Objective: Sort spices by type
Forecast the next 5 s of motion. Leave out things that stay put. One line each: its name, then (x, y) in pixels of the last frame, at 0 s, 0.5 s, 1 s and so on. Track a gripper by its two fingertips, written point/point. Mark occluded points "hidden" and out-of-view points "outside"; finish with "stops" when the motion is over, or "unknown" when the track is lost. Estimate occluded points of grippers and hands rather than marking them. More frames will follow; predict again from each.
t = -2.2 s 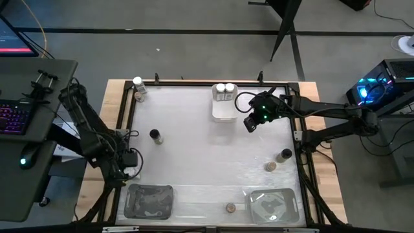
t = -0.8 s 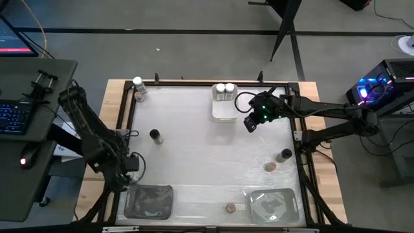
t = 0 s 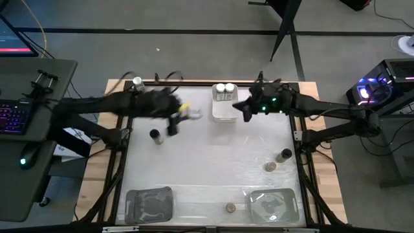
white-capped spice bottle: (191, 115) (217, 100) stops
robot's left gripper: (188, 106)/(190, 114) (221, 92)/(223, 99) (217, 97)/(218, 104) (217, 94)/(219, 103) (221, 89)/(223, 99) (201, 93)/(204, 101) (191, 108)/(194, 115) (188, 116)/(188, 116) (188, 125)/(188, 125) (187, 127)/(187, 127) (186, 128)/(186, 128)
robot's right gripper: (233, 105)/(233, 105) (237, 83)/(237, 83) (237, 85)/(237, 85) (237, 85)/(237, 85) (237, 85)/(237, 85) (237, 82)/(237, 82) (221, 102)/(221, 102) (218, 101)/(218, 101) (220, 92)/(220, 92) (215, 95)/(215, 95) (217, 95)/(217, 95)

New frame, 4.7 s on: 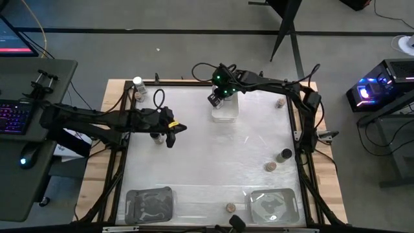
robot's left gripper: (187, 128)/(187, 128) (186, 128)/(186, 128) (185, 128)/(185, 128) (182, 130)/(182, 130) (182, 129)/(182, 129) (182, 127)/(182, 127) (182, 127)/(182, 127) (182, 127)/(182, 127) (181, 125)/(181, 125) (166, 86)/(168, 89) (143, 66)/(155, 68)
robot's right gripper: (215, 95)/(215, 95) (217, 95)/(217, 95) (218, 91)/(218, 91) (214, 98)/(214, 98) (218, 108)/(218, 108) (215, 106)/(215, 106) (216, 103)/(216, 103) (217, 100)/(217, 100) (214, 102)/(214, 102) (227, 88)/(227, 88) (234, 94)/(234, 94)

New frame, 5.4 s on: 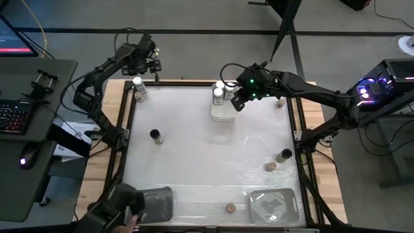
white-capped spice bottle: (140, 85) (140, 85) (140, 85) (140, 85) (140, 85) (140, 85) (140, 85) (140, 86) (143, 90) (152, 100) (164, 110)
robot's left gripper: (137, 73)/(149, 72) (135, 77)/(146, 74) (132, 76)/(143, 73) (136, 68)/(144, 66) (138, 78)/(138, 78) (136, 78)/(136, 78) (135, 81)/(135, 81) (136, 82)/(136, 82) (145, 84)/(145, 84) (168, 93)/(168, 93) (183, 116)/(183, 116)
robot's right gripper: (235, 95)/(235, 95) (235, 95)/(235, 95) (235, 95)/(235, 95) (236, 91)/(236, 91) (240, 82)/(240, 82) (240, 82)/(240, 82) (240, 82)/(240, 82) (238, 85)/(238, 85) stops

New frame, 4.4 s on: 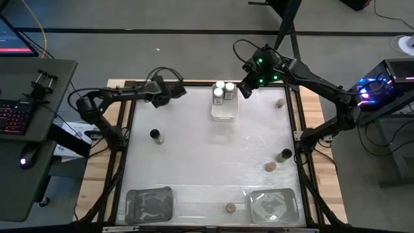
white-capped spice bottle: (150, 98) (162, 108) (173, 119) (184, 129) (191, 129) (197, 130) (201, 131) stops
robot's left gripper: (162, 91)/(162, 91) (182, 113)/(182, 113) (183, 121)/(183, 121) (181, 117)/(187, 122) (181, 125)/(192, 133) (186, 114)/(197, 122) (194, 114)/(199, 127) (206, 119)/(206, 133) (202, 122)/(201, 136) (194, 123)/(193, 136) (194, 125)/(193, 134)

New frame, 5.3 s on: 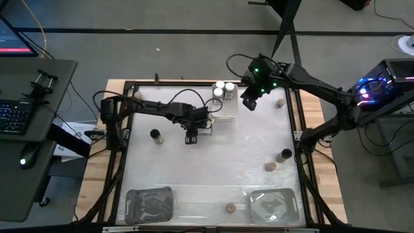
white-capped spice bottle: (202, 130) (204, 115) (207, 100) (208, 95) (210, 92) (213, 88) (221, 81) (219, 84) (219, 84) (219, 84) (217, 88)
robot's left gripper: (195, 126)/(195, 132) (191, 102)/(192, 109) (192, 93)/(194, 100) (196, 85)/(198, 92) (200, 85)/(201, 93) (193, 80)/(197, 93) (197, 79)/(201, 89) (197, 75)/(201, 88) (202, 80)/(204, 94) (200, 81)/(202, 96) (209, 83)/(212, 98)
robot's right gripper: (241, 98)/(241, 98) (231, 107)/(232, 102) (212, 100)/(219, 90) (210, 93)/(217, 87) (209, 93)/(215, 89) (218, 87)/(222, 84) (230, 84)/(232, 77) (225, 88)/(224, 81) (224, 91)/(223, 83) (225, 91)/(225, 82) (224, 97)/(223, 88)

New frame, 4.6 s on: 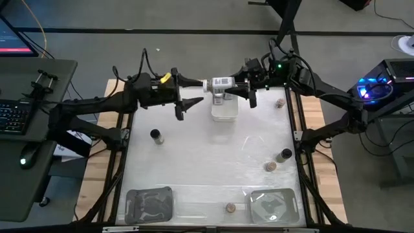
white-capped spice bottle: (219, 84) (216, 88) (213, 93) (209, 87) (202, 78) (221, 83) (229, 94) (226, 101) (223, 104) stops
robot's left gripper: (201, 82)/(204, 97) (210, 84)/(211, 99) (214, 85)/(215, 100) (215, 89)/(215, 99) (204, 76)/(207, 83) (224, 78)/(226, 85) (228, 92)/(229, 98) (225, 96)/(224, 103) (222, 100)/(222, 107) (222, 99)/(223, 107) (219, 90)/(220, 101)
robot's right gripper: (225, 91)/(224, 83) (224, 97)/(223, 88) (221, 99)/(219, 90) (220, 98)/(218, 90) (229, 87)/(229, 74) (247, 74)/(252, 62) (247, 79)/(253, 68) (245, 79)/(251, 69) (239, 81)/(246, 72) stops

